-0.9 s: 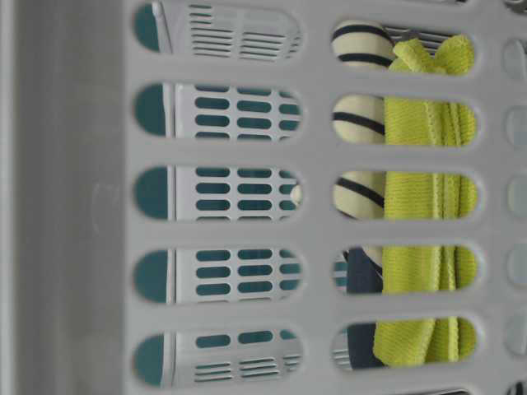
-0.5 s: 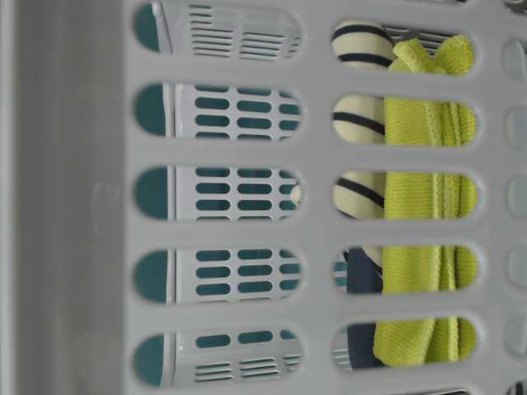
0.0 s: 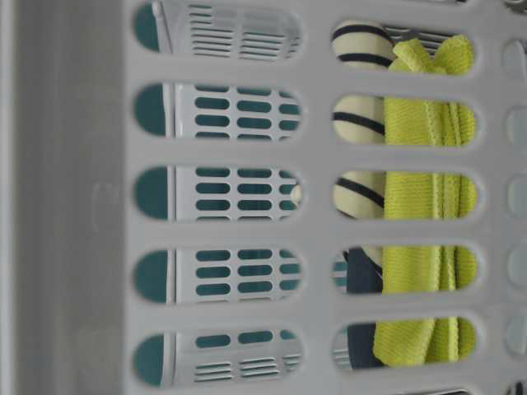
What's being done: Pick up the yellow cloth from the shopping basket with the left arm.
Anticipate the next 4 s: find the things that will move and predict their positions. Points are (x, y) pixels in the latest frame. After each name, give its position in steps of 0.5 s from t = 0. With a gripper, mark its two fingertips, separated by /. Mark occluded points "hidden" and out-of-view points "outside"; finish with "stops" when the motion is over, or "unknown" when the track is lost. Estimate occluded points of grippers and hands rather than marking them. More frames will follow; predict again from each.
yellow cloth: (430, 202) (430, 202) (430, 202) (432, 207) (428, 210) (349, 228) hidden hidden hidden
black robot gripper: outside (216, 255)/(221, 286) (361, 191)/(364, 212) (467, 189)/(464, 207) (463, 187)/(459, 203) (372, 201)/(369, 216) outside outside outside

